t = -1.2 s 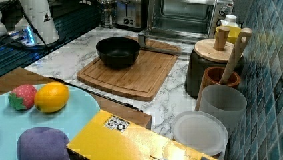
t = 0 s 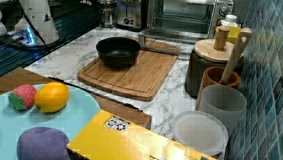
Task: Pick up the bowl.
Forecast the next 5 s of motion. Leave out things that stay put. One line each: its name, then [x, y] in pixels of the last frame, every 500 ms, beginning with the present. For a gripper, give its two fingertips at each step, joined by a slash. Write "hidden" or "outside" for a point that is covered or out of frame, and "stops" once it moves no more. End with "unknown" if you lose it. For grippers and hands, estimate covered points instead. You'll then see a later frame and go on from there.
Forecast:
black bowl: [118, 52] [118, 52] [118, 52] [118, 52] [118, 52] [118, 52] [118, 52] [121, 49] [124, 46] [127, 44] hidden
black robot gripper: outside [110, 14]/[124, 13] [103, 26]/[117, 23] [98, 35]/[111, 31] [94, 42]/[106, 37] [92, 49]/[103, 43] [98, 57]/[109, 49] [102, 53]/[110, 47] [106, 50]/[111, 46] [109, 47]/[111, 45] outside

